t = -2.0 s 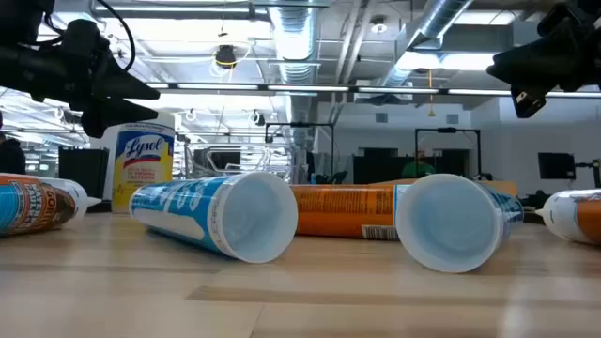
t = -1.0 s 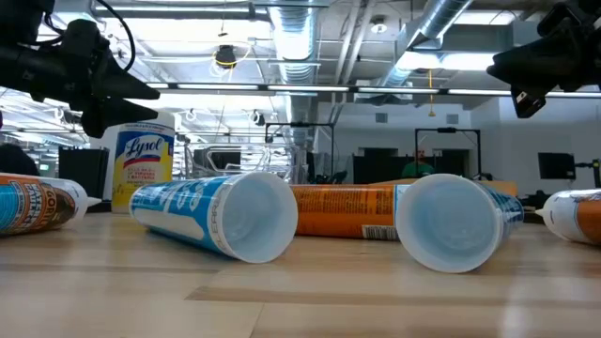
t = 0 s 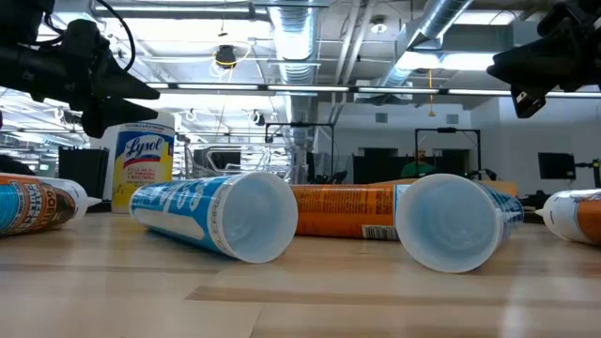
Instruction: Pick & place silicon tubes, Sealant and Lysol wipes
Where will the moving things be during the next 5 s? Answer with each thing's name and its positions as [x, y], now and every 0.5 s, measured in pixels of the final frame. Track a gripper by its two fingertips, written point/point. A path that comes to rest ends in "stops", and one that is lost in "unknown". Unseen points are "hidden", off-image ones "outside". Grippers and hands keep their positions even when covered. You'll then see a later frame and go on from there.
robot's left gripper: [157, 117]/[158, 100] [158, 114]/[159, 97] [159, 107]/[159, 90] [160, 95]/[154, 77] [152, 91]/[147, 77] [147, 106]/[142, 93] [145, 112]/[139, 101] stops
robot's right gripper: [493, 62]/[488, 69] [492, 46]/[486, 55] outside outside outside outside outside outside outside outside outside

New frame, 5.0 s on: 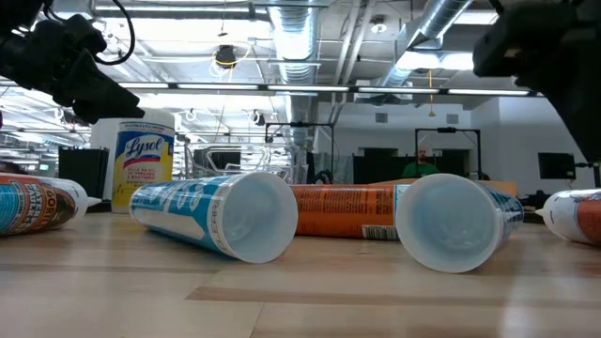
orange and white sealant tube: [577, 216] [577, 216] [575, 215] [568, 209] [560, 82] [491, 58] [429, 114] [416, 157] [409, 174] [403, 174] [398, 173]
robot's right gripper: outside outside outside outside [572, 86]/outside [451, 86]/[477, 86] [416, 123]/[435, 122] [399, 172]/[416, 168] [395, 188]/[415, 184] [389, 187]/[412, 184] [384, 188]/[408, 185]

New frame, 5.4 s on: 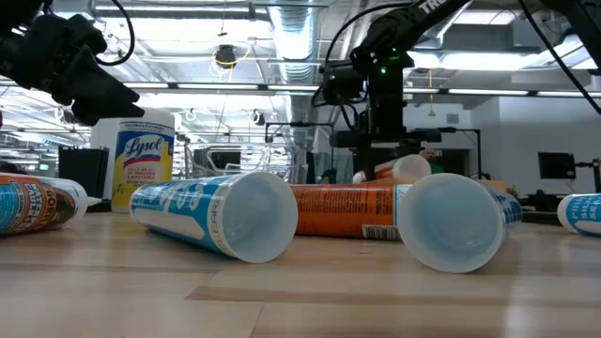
orange and white sealant tube: [393, 173] [393, 181] [393, 190] [393, 192] [393, 192] [393, 192] hidden hidden [393, 192] stops
orange and white sealant tube: [336, 211] [336, 211] [336, 211] [336, 211] [336, 211] [324, 211] [325, 211] [322, 170] [318, 119] [349, 61] [370, 59]
robot's right gripper: [373, 187]/[397, 185] [371, 187]/[399, 185] [373, 167]/[400, 167] [345, 111]/[365, 129] [371, 153]/[380, 171] [351, 189]/[358, 203] [364, 231]/[370, 235] [392, 224]/[393, 225] [389, 154]/[389, 158] [402, 61]/[415, 71] [377, 64]/[402, 69]

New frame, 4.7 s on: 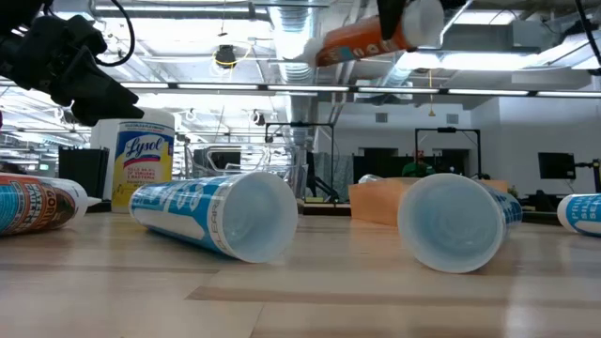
orange and white sealant tube: [370, 37] [370, 74] [414, 100] [433, 142] [426, 168] [422, 178] [422, 187] [423, 192] stops
robot's left gripper: [144, 113]/[138, 100] [144, 113]/[137, 99] [143, 112]/[137, 100] [143, 113]/[137, 99] [143, 113]/[137, 99] [143, 113]/[137, 99] [143, 113]/[137, 99] [146, 61]/[132, 40] [135, 36]/outside [177, 9]/outside [132, 30]/outside
robot's right gripper: [389, 45]/[409, 54] [373, 84]/[396, 87] [428, 108]/[453, 104] [434, 158]/[457, 153] [425, 193]/[449, 187] [423, 194]/[449, 188] [423, 195]/[449, 189] [410, 152]/[435, 147] [419, 61]/[439, 68] [455, 16]/[467, 29] [473, 20]/[485, 35]

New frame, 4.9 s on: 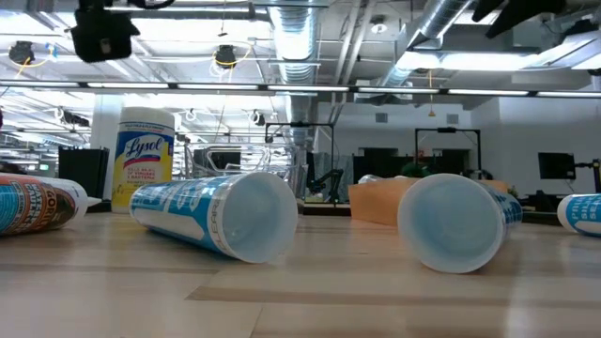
robot's left gripper: [139, 29]/outside [85, 71]/[96, 55] [3, 57]/[33, 41] [45, 58]/[73, 37] outside outside outside outside outside outside outside
robot's right gripper: [475, 22]/[487, 37] [482, 13]/[487, 26] [538, 12]/[518, 42] [592, 25]/[550, 63] [593, 30]/[551, 69] stops

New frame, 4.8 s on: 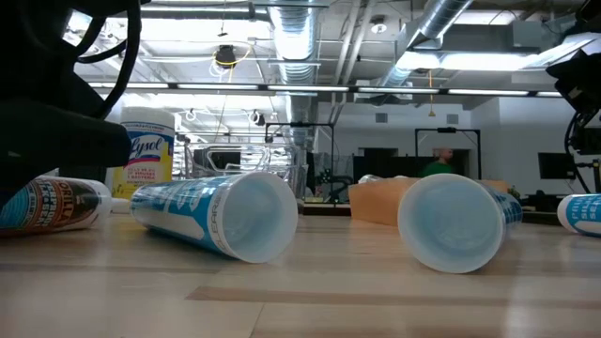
orange and white sealant tube: [50, 205] [50, 205] [51, 204] [52, 197] [90, 117] [207, 12] [325, 9] [364, 6] [373, 6] [375, 9] [378, 12]
robot's left gripper: outside outside outside/[4, 250] outside outside [225, 24]/[257, 10] [347, 15]/outside [376, 5]/outside [380, 1]/outside [382, 0]/outside outside
robot's right gripper: [592, 29]/[552, 70] [592, 29]/[551, 70] [592, 29]/[551, 70] [592, 28]/[552, 70] [592, 20]/[551, 64] outside/[535, 25] outside/[502, 18] outside/[458, 9] outside outside outside

